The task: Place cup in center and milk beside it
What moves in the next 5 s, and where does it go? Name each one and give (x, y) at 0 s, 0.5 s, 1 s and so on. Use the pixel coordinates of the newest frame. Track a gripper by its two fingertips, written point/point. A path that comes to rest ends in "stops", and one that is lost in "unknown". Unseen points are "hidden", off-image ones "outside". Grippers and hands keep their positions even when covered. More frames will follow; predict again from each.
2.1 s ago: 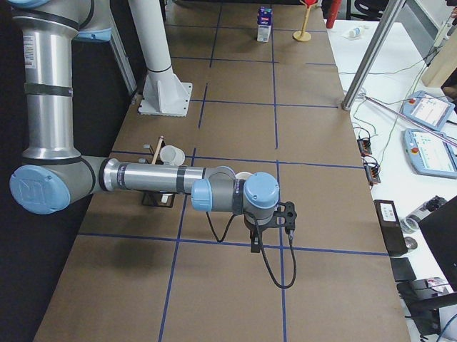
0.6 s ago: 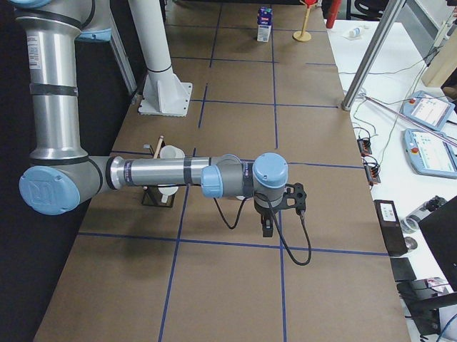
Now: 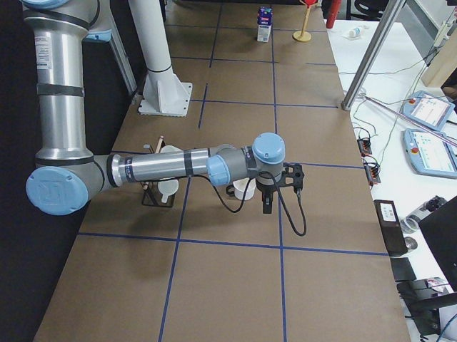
white mug with dark handle: (243, 186) (243, 186) (243, 186) (244, 185) (245, 185) (250, 169) (257, 142) (264, 114) (266, 100) (264, 101) (261, 102)
robot's right gripper: (267, 186)/(267, 210) (260, 177)/(258, 198) (252, 178)/(251, 198) (248, 185)/(246, 203) (247, 192)/(246, 198) (250, 183)/(249, 184) (263, 140)/(263, 142) (264, 106)/(263, 107) (263, 100)/(263, 101) (259, 102)/(259, 102) (260, 102)/(257, 105)

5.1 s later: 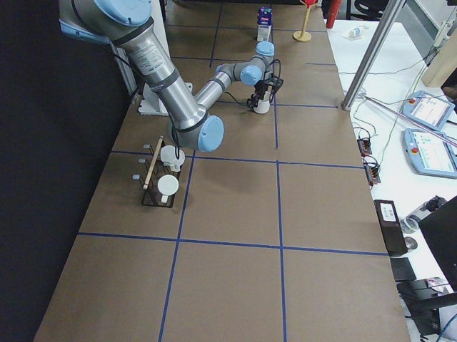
blue and white milk carton: (264, 24) (264, 24) (264, 24) (264, 24) (264, 24) (264, 24) (264, 24) (265, 22) (266, 17) (266, 15) (264, 29)
robot's left gripper: outside outside outside outside (269, 2)/(267, 7) (268, 7)/(267, 13) (267, 10)/(265, 15) (266, 13)/(264, 17) (266, 12)/(266, 14) (268, 2)/(268, 5) (267, 11)/(268, 14)
robot's right gripper: (261, 100)/(256, 106) (266, 93)/(258, 103) (271, 93)/(265, 106) (273, 95)/(269, 110) (273, 95)/(270, 110) (274, 95)/(271, 110) (275, 95)/(271, 111) (275, 96)/(272, 112) (274, 100)/(272, 115) (272, 114)/(272, 130) (266, 145)/(269, 163)

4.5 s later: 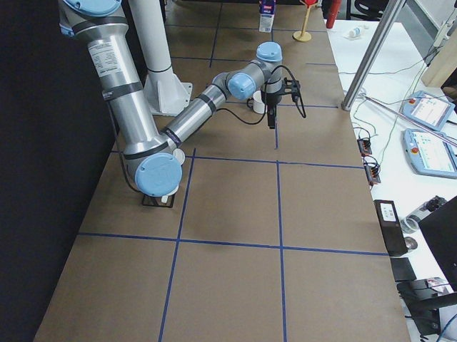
blue and white milk carton: (266, 14) (265, 28) (263, 43) (262, 56) (263, 65) (264, 71) (264, 77) (264, 80) stops
robot's left gripper: (268, 2)/(267, 5) (268, 9)/(268, 12) (264, 28)/(264, 31) (265, 45)/(266, 48) (264, 56)/(265, 60) (267, 63)/(267, 67) (266, 66)/(266, 69) (267, 69)/(268, 73) (268, 65)/(269, 73) (269, 53)/(271, 61) (266, 31)/(265, 38)
robot's right gripper: (273, 112)/(272, 128) (267, 142)/(269, 159) (262, 176)/(267, 197) (261, 194)/(266, 218) (259, 198)/(264, 222) stops

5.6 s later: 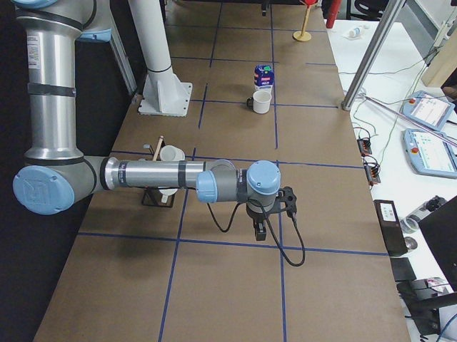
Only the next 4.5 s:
robot's left gripper: (266, 5)/(263, 13) outside outside outside stops

